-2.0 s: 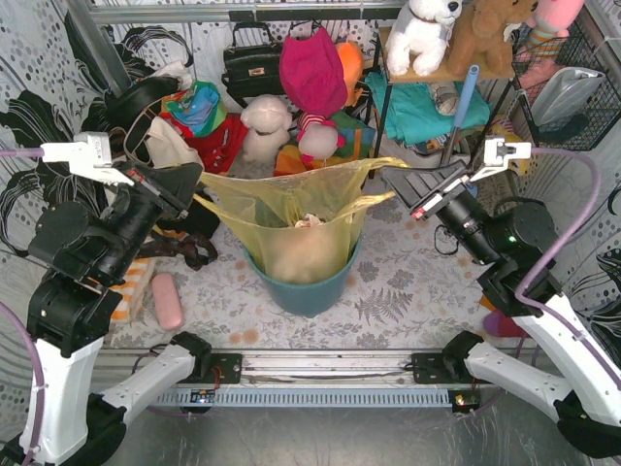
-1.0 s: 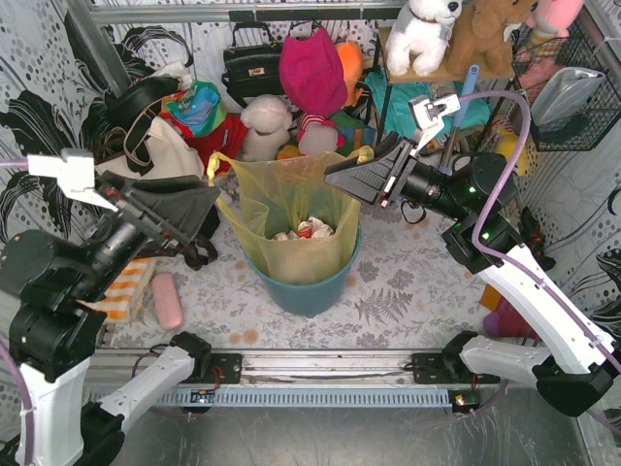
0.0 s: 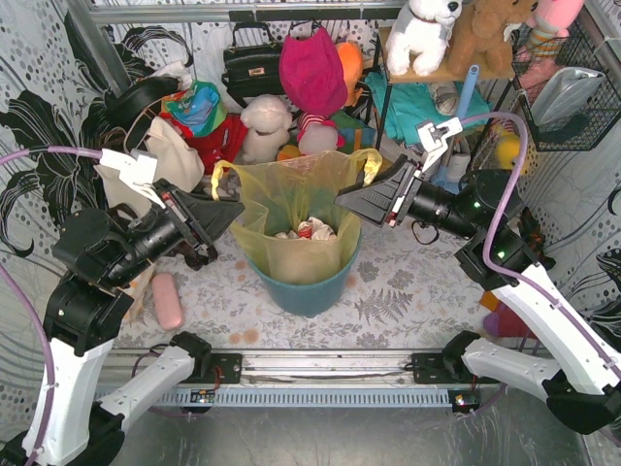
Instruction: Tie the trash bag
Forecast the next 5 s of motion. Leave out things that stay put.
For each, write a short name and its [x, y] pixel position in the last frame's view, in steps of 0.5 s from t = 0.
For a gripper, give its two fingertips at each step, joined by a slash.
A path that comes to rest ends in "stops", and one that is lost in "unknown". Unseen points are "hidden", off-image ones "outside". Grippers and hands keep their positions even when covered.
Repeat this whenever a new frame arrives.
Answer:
yellow plastic trash bag: [297, 214] [298, 218] [297, 229] [296, 238] [295, 233] [299, 238] [300, 237] [303, 235] [307, 232] [315, 226] [314, 228]
teal plastic bin: [302, 254] [302, 254] [298, 261] [295, 266] [295, 266] [295, 266] [295, 266] [299, 268] [303, 271] [310, 266] [310, 265]
robot's left gripper: [238, 200]/[244, 204] [239, 176]/[239, 176] [234, 176]/[247, 185] [239, 164]/[257, 171] [239, 122]/[255, 134] [216, 183]/[233, 194] [268, 214]/[276, 219] [262, 156]/[262, 156] [281, 159]/[282, 159] [283, 121]/[284, 122] [272, 142]/[285, 149]
robot's right gripper: [336, 197]/[339, 192] [341, 165]/[341, 165] [337, 169]/[341, 166] [326, 157]/[330, 156] [346, 129]/[349, 125] [336, 159]/[347, 152] [332, 165]/[337, 162] [337, 124]/[337, 124] [335, 145]/[335, 145] [345, 122]/[345, 122] [340, 156]/[351, 150]

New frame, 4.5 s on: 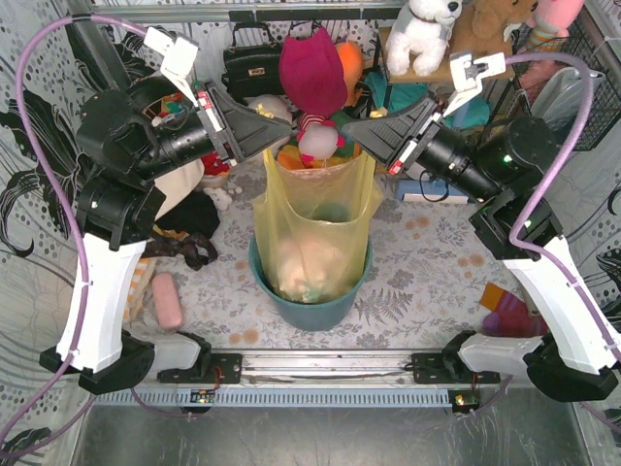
robot's left gripper: [284, 122]/[284, 123] [270, 143]/[283, 150] [257, 147]/[272, 154] [255, 139]/[256, 139] [247, 152]/[260, 157] [207, 145]/[227, 154] [257, 169]/[263, 184] [255, 168]/[255, 182] [328, 164]/[335, 182] [352, 173]/[371, 194] [362, 166]/[387, 193]
robot's right gripper: [345, 124]/[345, 124] [341, 156]/[352, 150] [352, 156]/[363, 151] [358, 128]/[358, 128] [353, 156]/[359, 153] [379, 151]/[394, 145] [390, 145]/[407, 140] [373, 143]/[383, 140] [372, 147]/[374, 146] [375, 146]/[375, 146] [379, 139]/[379, 139]

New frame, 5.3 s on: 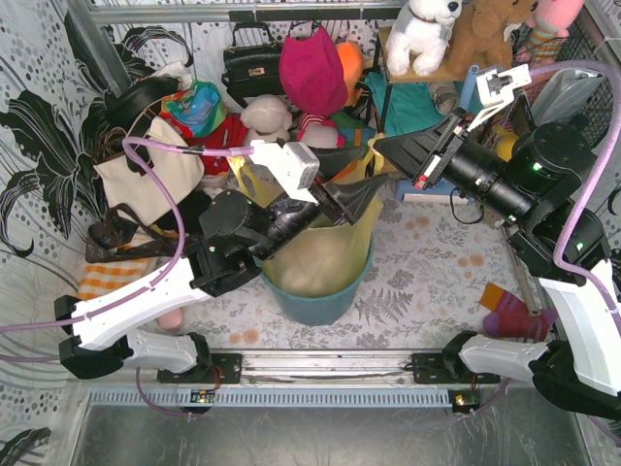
robot's left gripper: [360, 147]/[385, 171] [372, 144]/[390, 162] [360, 137]/[386, 158] [344, 145]/[374, 175] [358, 132]/[378, 159] [377, 161]/[377, 162] [378, 165]/[378, 165] stops
robot's right gripper: [376, 141]/[376, 141] [374, 146]/[374, 146] [375, 150]/[375, 150] [376, 151]/[376, 151] [372, 160]/[372, 160] [372, 159]/[372, 159] [372, 156]/[376, 153] [375, 152]/[375, 152] [380, 141]/[380, 141] [373, 146]/[378, 144] [380, 161]/[384, 158]

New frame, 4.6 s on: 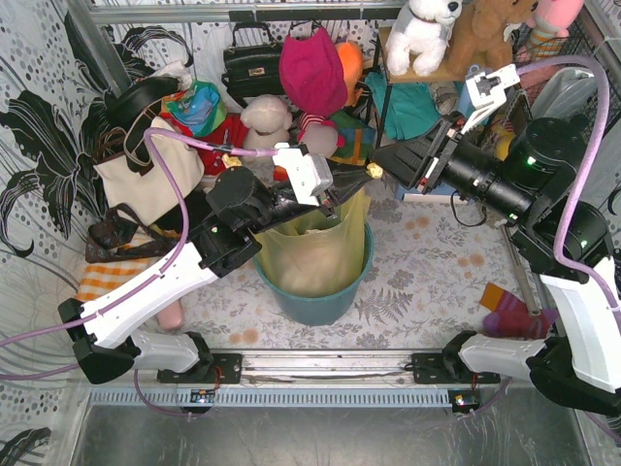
robot's left gripper: [378, 166]/[378, 166] [378, 167]/[378, 167] [378, 168]/[378, 168] [375, 163]/[381, 177] [369, 153]/[383, 179] [365, 132]/[383, 161] [364, 130]/[380, 153] [367, 134]/[376, 147] [364, 132]/[373, 145] [369, 140]/[369, 140] [346, 164]/[346, 164]
robot's right gripper: [372, 152]/[378, 149] [380, 163]/[384, 160] [376, 165]/[378, 164] [375, 161]/[375, 161] [374, 161]/[374, 161] [411, 159]/[411, 159] [407, 159]/[407, 159] [401, 163]/[401, 163] [399, 164]/[399, 164] [398, 166]/[398, 166] [374, 153]/[374, 153]

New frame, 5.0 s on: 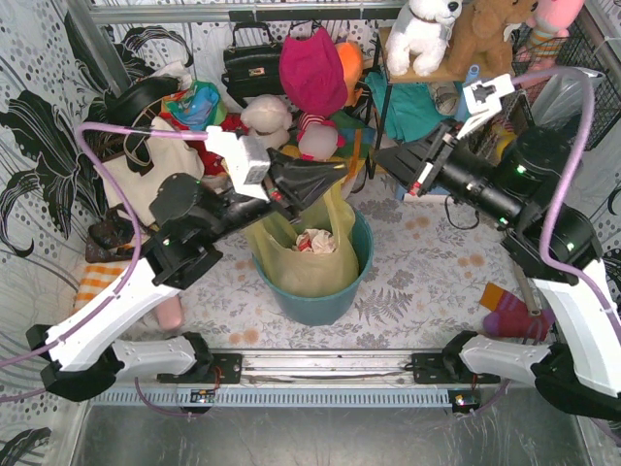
yellow plastic trash bag: [301, 236] [303, 238] [304, 239] [304, 239] [304, 238] [306, 236] [308, 241] [308, 245] stops
robot's left gripper: [345, 165]/[345, 165] [335, 228]/[335, 228] [320, 239]/[320, 239] [319, 239]/[319, 239] [319, 238]/[319, 238] [317, 206]/[317, 206] [321, 181]/[321, 181] [300, 173]/[300, 173] stops
robot's right gripper: [373, 152]/[373, 152] [310, 145]/[312, 143] [250, 168]/[256, 155] [238, 173]/[242, 168] [241, 165]/[241, 165] [254, 156]/[254, 156] [299, 155]/[299, 155] [323, 183]/[323, 183] [318, 210]/[318, 210] [304, 229]/[304, 229] [291, 243]/[291, 243]

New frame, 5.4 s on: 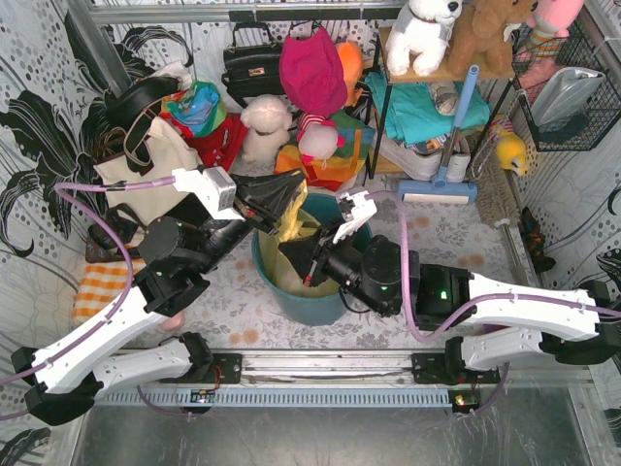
robot's left gripper: [302, 171]/[302, 171] [305, 175]/[305, 175] [298, 168]/[314, 187] [237, 172]/[259, 197] [271, 209]/[282, 220] [284, 220]/[296, 232] [293, 225]/[296, 227] [286, 229]/[286, 229] [284, 233]/[284, 233] [284, 240]/[284, 240] [285, 243]/[285, 243]
robot's right gripper: [281, 244]/[281, 244] [286, 235]/[286, 235] [295, 234]/[295, 234] [297, 233]/[297, 233] [297, 233]/[297, 233] [297, 235]/[297, 235] [292, 238]/[292, 238] [289, 233]/[289, 233] [287, 234]/[287, 234] [284, 223]/[284, 223] [284, 204]/[284, 204]

